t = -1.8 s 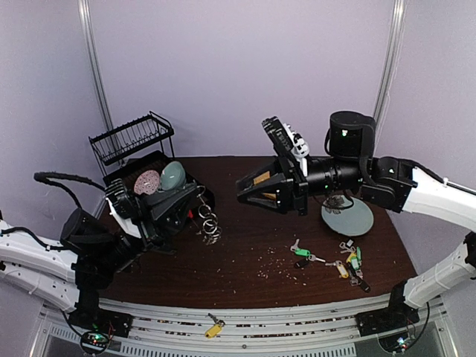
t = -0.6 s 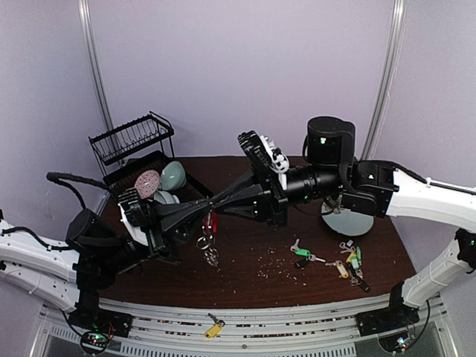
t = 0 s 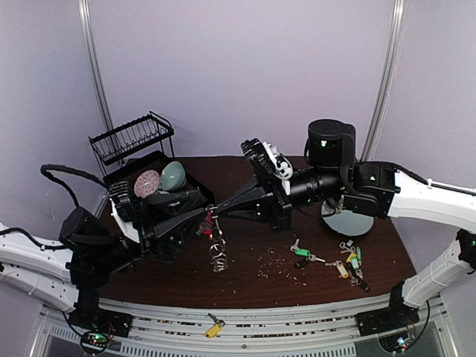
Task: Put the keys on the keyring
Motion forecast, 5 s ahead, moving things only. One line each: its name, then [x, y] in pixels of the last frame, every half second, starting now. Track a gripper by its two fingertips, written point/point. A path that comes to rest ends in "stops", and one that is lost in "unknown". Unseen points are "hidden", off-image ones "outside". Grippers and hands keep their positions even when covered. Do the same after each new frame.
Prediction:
large keyring with red handle: [217, 239] [227, 258] [234, 271] [238, 273] [243, 276] [248, 279] [243, 278] [241, 277] [246, 276] [245, 274] [240, 243]
key with red tag: [205, 229] [222, 247] [231, 261] [232, 266] [234, 267] [233, 271] [229, 276] [228, 275] [231, 269] [235, 265] [239, 233]
left gripper: [199, 192]/[207, 211] [222, 207]/[224, 228] [238, 229]/[235, 250] [242, 248]/[239, 261] [240, 256]/[238, 261] [238, 248]/[231, 261] [241, 247]/[233, 262] [242, 255]/[236, 264] [241, 256]/[237, 261] [238, 238]/[235, 241] [220, 206]/[225, 215]
right gripper: [212, 209]/[213, 213] [230, 235]/[231, 238] [241, 250]/[241, 252] [244, 253]/[244, 256] [244, 255]/[245, 257] [243, 256]/[244, 258] [242, 256]/[243, 258] [242, 255]/[243, 258] [242, 254]/[243, 256] [241, 251]/[241, 253] [236, 214]/[236, 217]

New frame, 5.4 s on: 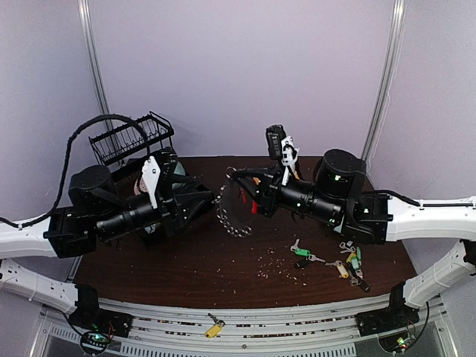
large keyring with red handle: [236, 209] [242, 247] [238, 236] [242, 245] [238, 243] [237, 246] [236, 246] [233, 241] [230, 245] [229, 246] [228, 234]
key with red tag: [242, 195] [226, 232] [234, 219] [234, 231] [232, 235] [231, 235] [230, 233] [224, 230] [223, 233] [222, 234] [222, 226]
left gripper: [202, 179]/[214, 196] [221, 188]/[225, 207] [227, 204]/[226, 220] [233, 207]/[233, 214] [232, 207]/[232, 222] [231, 207]/[231, 225] [232, 209]/[231, 216] [229, 210]/[229, 213] [225, 214]/[225, 217] [223, 216]/[223, 219] [214, 208]/[214, 219]
right gripper: [231, 173]/[231, 176] [231, 204]/[232, 209] [233, 204]/[233, 208] [234, 205]/[234, 210] [233, 209]/[233, 213] [232, 210]/[233, 214] [234, 208]/[234, 214] [235, 207]/[235, 224] [228, 213]/[228, 221] [225, 215]/[225, 219] [225, 208]/[226, 211]

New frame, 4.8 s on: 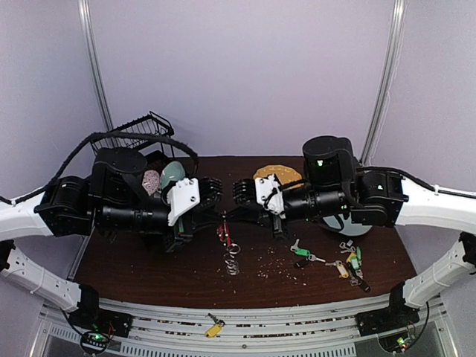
large keyring with red handle: [230, 245] [226, 228] [230, 242] [244, 240] [242, 238] [233, 238] [229, 237] [223, 269] [204, 276] [188, 259] [181, 256]
key with red tag: [222, 234] [224, 219] [233, 217] [243, 221] [234, 222] [227, 222] [221, 227] [217, 255] [202, 258] [180, 246] [165, 251]
left gripper: [223, 216]/[223, 219] [210, 202]/[210, 220] [227, 204]/[225, 219] [229, 198]/[228, 207] [230, 197]/[230, 205] [228, 197]/[228, 202] [223, 207]/[223, 211] [213, 237]/[213, 243] [201, 243]/[200, 247] [177, 233]/[177, 236] [173, 232]/[173, 235]
right gripper: [225, 215]/[225, 219] [226, 201]/[227, 205] [227, 196]/[229, 201] [230, 196]/[231, 201] [232, 197]/[232, 202] [231, 197]/[231, 202] [228, 203]/[229, 210] [237, 213]/[242, 236] [239, 224]/[240, 244] [232, 267]/[232, 276] [219, 321]/[222, 328]

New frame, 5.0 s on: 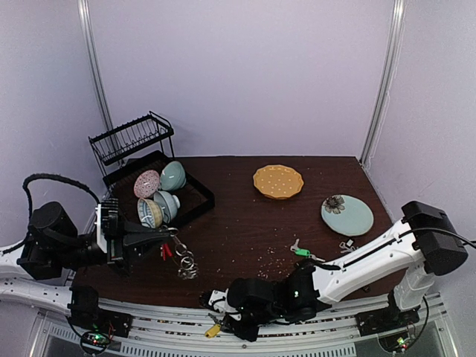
large keyring with red handle: [181, 256] [186, 261] [179, 257] [178, 252] [180, 257] [181, 262] [180, 260] [176, 257] [173, 252] [170, 245] [170, 241]
key with red tag: [164, 251] [183, 248] [175, 247] [172, 246] [171, 249] [175, 249] [179, 247] [176, 242] [171, 238] [166, 236] [170, 229]
key with yellow tag: [215, 327] [215, 327] [214, 327] [213, 327] [212, 327] [203, 327] [194, 326] [196, 327] [194, 329] [192, 330] [202, 326]
left gripper: [173, 232]/[173, 235] [175, 232]/[175, 235] [174, 233]/[174, 236] [173, 233]/[173, 236] [174, 233]/[174, 236] [174, 233]/[174, 236] [174, 231]/[174, 234] [171, 225]/[171, 228] [167, 222]/[167, 225] [164, 221]/[164, 224] [163, 219]/[163, 222]
right gripper: [219, 321]/[222, 328] [214, 324]/[218, 331] [216, 319]/[219, 325] [221, 309]/[224, 316] [215, 323]/[217, 332] [206, 321]/[208, 330] [202, 318]/[205, 324] [204, 321]/[208, 333] [199, 325]/[203, 337] [191, 328]/[195, 337] [200, 319]/[205, 324]

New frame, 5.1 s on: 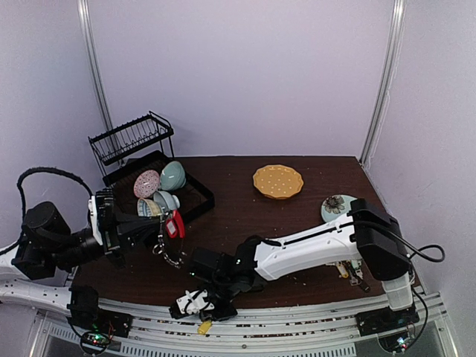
large keyring with red handle: [170, 239] [168, 247] [169, 239] [168, 237] [170, 241] [170, 240] [172, 241] [172, 242] [172, 242] [176, 244] [181, 246]
key with red tag: [172, 228] [167, 233] [161, 231] [159, 229] [159, 230] [161, 230] [163, 230] [164, 231] [165, 231] [169, 232] [173, 234]
key with yellow tag: [205, 325] [217, 319] hidden hidden hidden [237, 284] [227, 254] [235, 259] [247, 265] stops
right gripper: [202, 317]/[207, 321] [250, 272]/[251, 278] [211, 321]/[211, 328] [213, 317]/[214, 322] [220, 311]/[222, 315] [238, 279]/[240, 282] [230, 251]/[231, 254] [237, 248]/[239, 252] [247, 246]/[250, 250] [250, 256]/[253, 261] [249, 269]/[253, 274]

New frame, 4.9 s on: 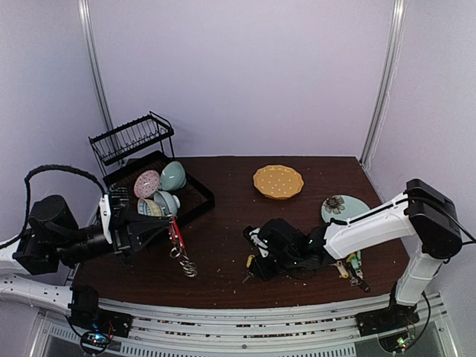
large keyring with red handle: [181, 247] [181, 244] [179, 243] [221, 254] [239, 276] [210, 291] [192, 294] [176, 295] [160, 297] [145, 302] [198, 247]
key with red tag: [173, 234] [173, 234] [173, 234] [212, 243] [237, 260] [214, 276] [198, 281] [183, 284] [169, 287] [155, 288] [200, 240]
key with yellow tag: [250, 266] [250, 266] [251, 266] [264, 252] [253, 263] [272, 259] [279, 256] [283, 253] [287, 251] [287, 249] [268, 230]
left gripper: [170, 219]/[170, 222] [170, 219]/[170, 222] [173, 221]/[173, 224] [208, 241]/[208, 244] [226, 260]/[226, 257] [212, 265]/[212, 261] [182, 271]/[184, 268] [151, 278]/[153, 275] [119, 285]/[123, 282] [118, 277]/[122, 274] [196, 232]/[196, 234]
right gripper: [249, 269]/[253, 274] [249, 270]/[253, 274] [252, 263]/[254, 266] [259, 241]/[260, 244] [254, 255]/[255, 258] [276, 250]/[277, 253] [282, 247]/[284, 250] [286, 244]/[287, 247] [290, 241]/[291, 244] [290, 239]/[290, 242] [269, 220]/[270, 223]

